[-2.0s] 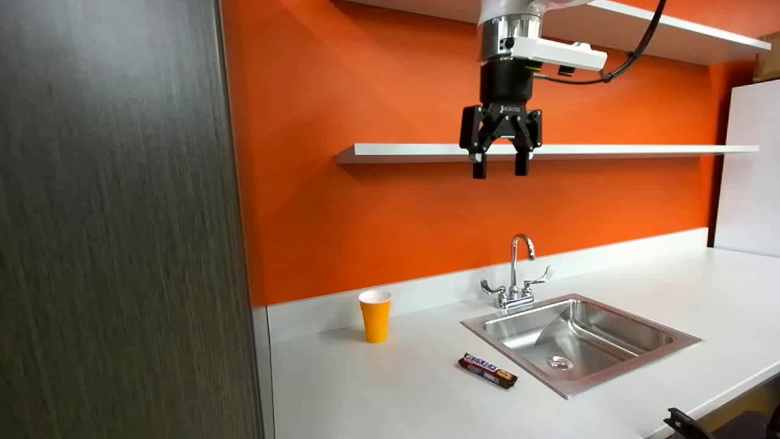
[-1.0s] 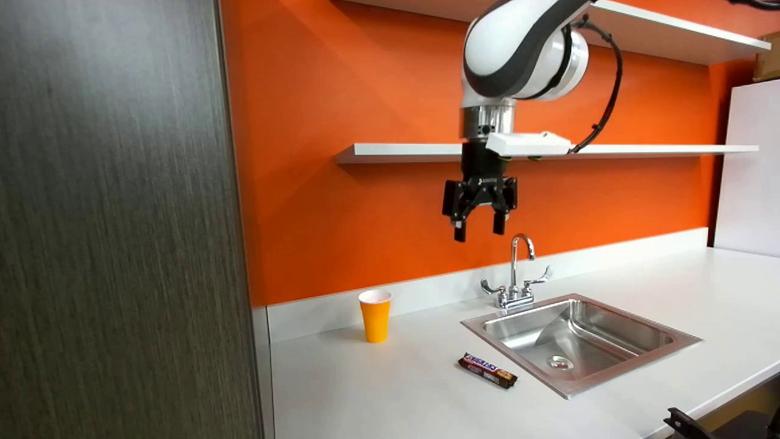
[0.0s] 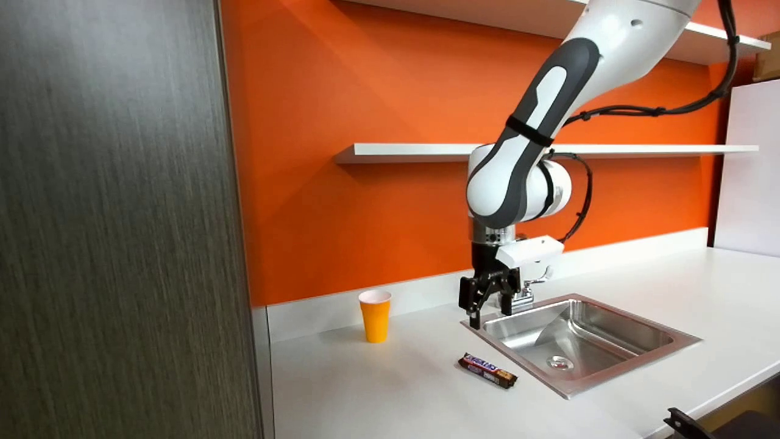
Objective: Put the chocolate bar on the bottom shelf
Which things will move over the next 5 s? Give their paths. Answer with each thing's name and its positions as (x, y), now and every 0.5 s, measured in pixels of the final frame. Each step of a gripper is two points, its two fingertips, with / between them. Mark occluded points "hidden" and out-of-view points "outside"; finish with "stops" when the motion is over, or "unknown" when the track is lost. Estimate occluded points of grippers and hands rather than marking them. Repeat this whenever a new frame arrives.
Snickers chocolate bar: (487, 371) (487, 371) (487, 371) (487, 371) (487, 371) (487, 371) (486, 371) (485, 357) (491, 335) (494, 277) (495, 206)
gripper: (504, 314)/(477, 327) (503, 337)/(480, 352) (499, 353)/(478, 370) (495, 360)/(474, 378) (494, 360)/(473, 377) (489, 369)/(477, 379) (482, 371)/(478, 375) (480, 361)/(476, 364) (487, 336)/(483, 338) (489, 295)/(484, 297) (490, 207)/(483, 208)

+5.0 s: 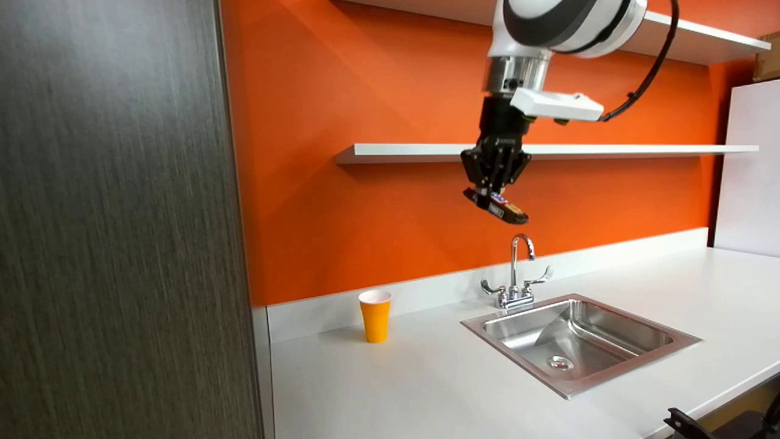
Snickers chocolate bar: (495, 206) (476, 123) (452, 107) (431, 116) (418, 122) (407, 129) (402, 135) (400, 139) stops
gripper: (490, 207)/(483, 208) (472, 122)/(465, 122) (450, 109)/(444, 109) (427, 119)/(421, 119) (418, 125)/(413, 126) (407, 131)/(402, 131) (400, 136)/(394, 137) (405, 138)/(387, 140) (417, 125)/(386, 129) (432, 109)/(397, 112) (469, 105)/(430, 108)

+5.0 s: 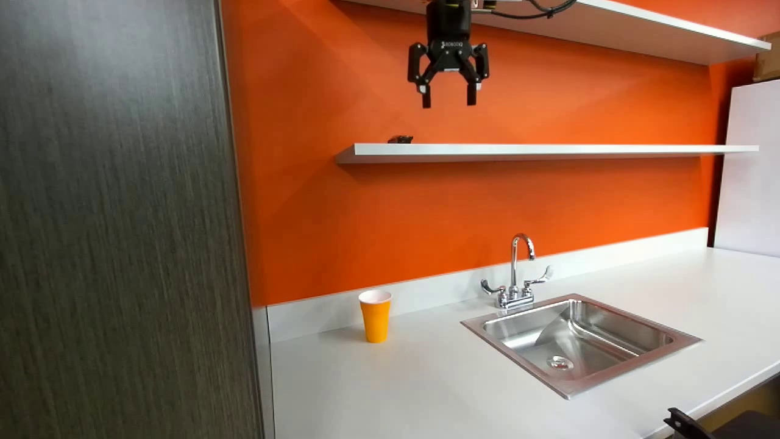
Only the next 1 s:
gripper: (469, 105)/(430, 108) (501, 136)/(460, 140) (502, 185)/(465, 189)

